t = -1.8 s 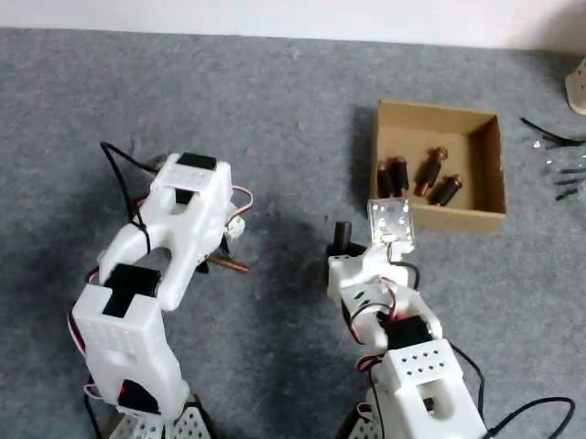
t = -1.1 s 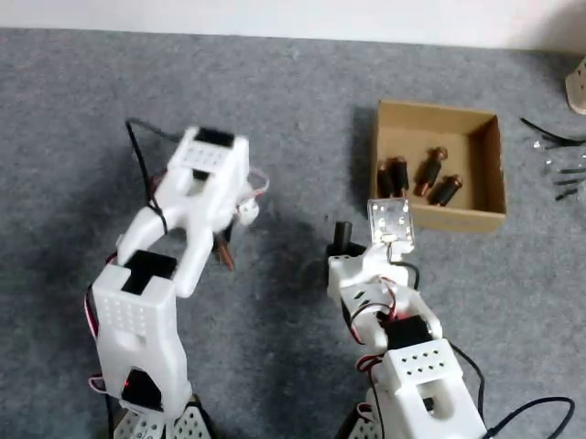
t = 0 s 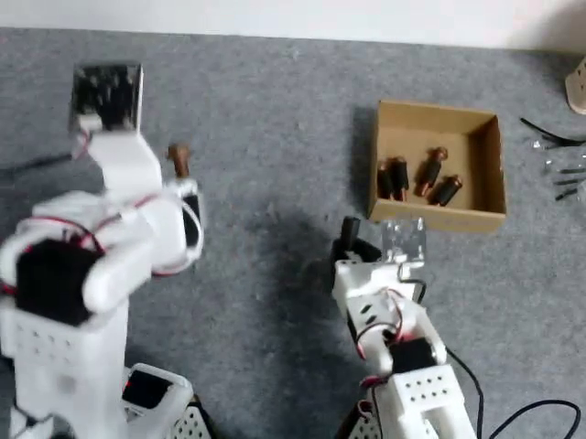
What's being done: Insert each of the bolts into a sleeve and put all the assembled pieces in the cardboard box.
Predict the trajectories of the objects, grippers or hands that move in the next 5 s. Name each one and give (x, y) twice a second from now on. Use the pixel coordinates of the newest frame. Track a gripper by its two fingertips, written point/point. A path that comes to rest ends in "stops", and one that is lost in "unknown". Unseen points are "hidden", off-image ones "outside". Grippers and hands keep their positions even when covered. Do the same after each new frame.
copper bolt: (184, 185) (213, 198) (244, 184) (247, 197) (250, 211) (250, 223) (238, 230) (227, 238) (226, 234) (214, 197) (237, 185)
black sleeve: (349, 232) (321, 220) (285, 246) (285, 245) (286, 243) (290, 241) (309, 233) (328, 225) (331, 223) (331, 223) (318, 228)
left gripper: (178, 185)/(193, 182) (206, 199)/(221, 200) (235, 184)/(258, 184) (237, 198)/(260, 196) (240, 211)/(263, 208) (240, 224)/(262, 219) (230, 231)/(248, 227) (220, 239)/(234, 236) (219, 238)/(233, 234) (208, 200)/(222, 196) (231, 187)/(244, 184)
right gripper: (337, 241)/(357, 241) (310, 231)/(330, 226) (278, 258)/(296, 248) (279, 256)/(297, 246) (281, 255)/(298, 245) (286, 253)/(303, 243) (303, 244)/(321, 236) (321, 236)/(340, 228) (324, 234)/(343, 227) (324, 234)/(343, 227) (311, 239)/(329, 230)

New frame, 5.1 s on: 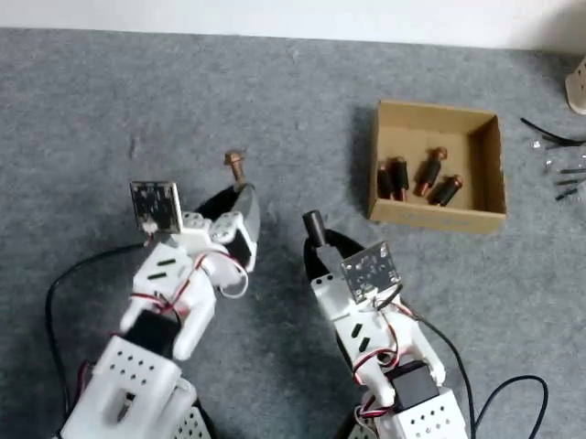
copper bolt: (244, 184) (263, 189) (280, 197) (263, 191) (259, 191) (258, 191) (258, 192) (259, 193) (261, 195) (264, 197) (268, 202)
black sleeve: (315, 229) (303, 234) (298, 240) (296, 231) (289, 235) (287, 236) stops
left gripper: (237, 187)/(251, 184) (258, 190)/(274, 190) (274, 198)/(289, 200) (256, 190)/(272, 191) (252, 192)/(267, 190) (251, 192)/(266, 190) (251, 193)/(266, 191) (252, 194)/(267, 193) (254, 197)/(269, 195) (256, 199)/(271, 198) (261, 204)/(276, 202)
right gripper: (308, 241)/(326, 230) (297, 245)/(314, 235) (291, 252)/(309, 241) (288, 243)/(307, 232) (283, 247)/(301, 236) (281, 248)/(299, 238) stops

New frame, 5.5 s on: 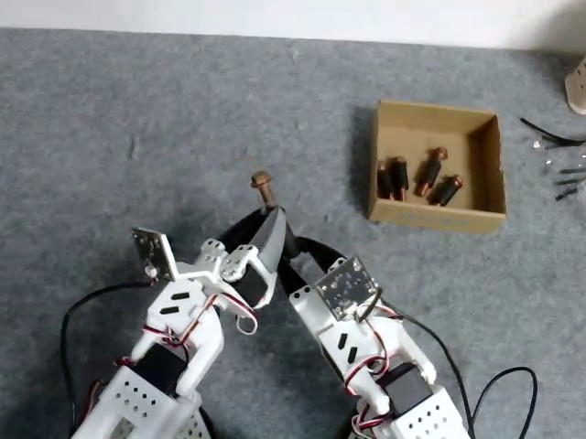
copper bolt: (273, 206) (283, 220) (298, 232) (320, 237) (363, 227) (388, 233) (391, 241) (395, 232) hidden hidden hidden
black sleeve: (287, 240) (294, 239) (303, 239) (320, 236) (363, 224) (388, 230) (390, 241) (395, 233) hidden hidden hidden
left gripper: (266, 209)/(280, 207) (277, 219)/(292, 220) (275, 225)/(302, 227) (256, 225)/(310, 227) (186, 193)/(237, 183) (190, 197)/(198, 199) (190, 229)/(197, 231) stops
right gripper: (280, 252)/(298, 239) (287, 248)/(304, 236) (295, 246)/(312, 234) (309, 245)/(327, 228) (352, 222)/(372, 217) (377, 228)/(398, 225) (379, 238)/(401, 235) (383, 232)/(406, 231) (415, 209)/(434, 214) (438, 191)/(455, 201) (426, 195)/(447, 207)

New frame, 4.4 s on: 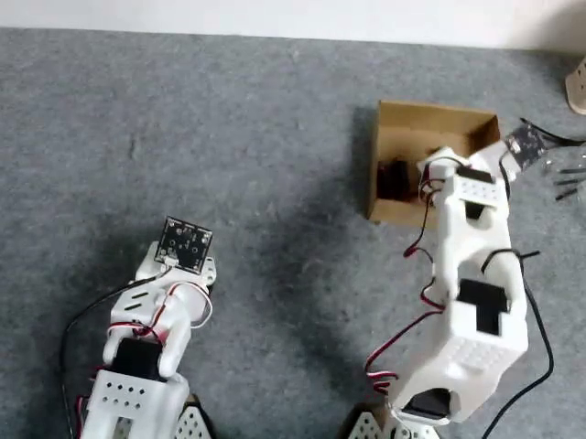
left gripper: (188, 229)/(195, 231) (188, 229)/(195, 231) (188, 229)/(195, 231) (188, 232)/(196, 235) (192, 249)/(200, 252) (196, 266)/(204, 269) (193, 277)/(200, 279) (178, 278)/(186, 280) (167, 280)/(174, 282) (160, 283)/(168, 285) (154, 286)/(161, 287)
right gripper: (440, 190)/(457, 200) (428, 194)/(449, 206) (416, 198)/(441, 212) (405, 208)/(432, 222) (404, 241)/(425, 250) (403, 274)/(417, 279) (403, 294)/(412, 295) stops

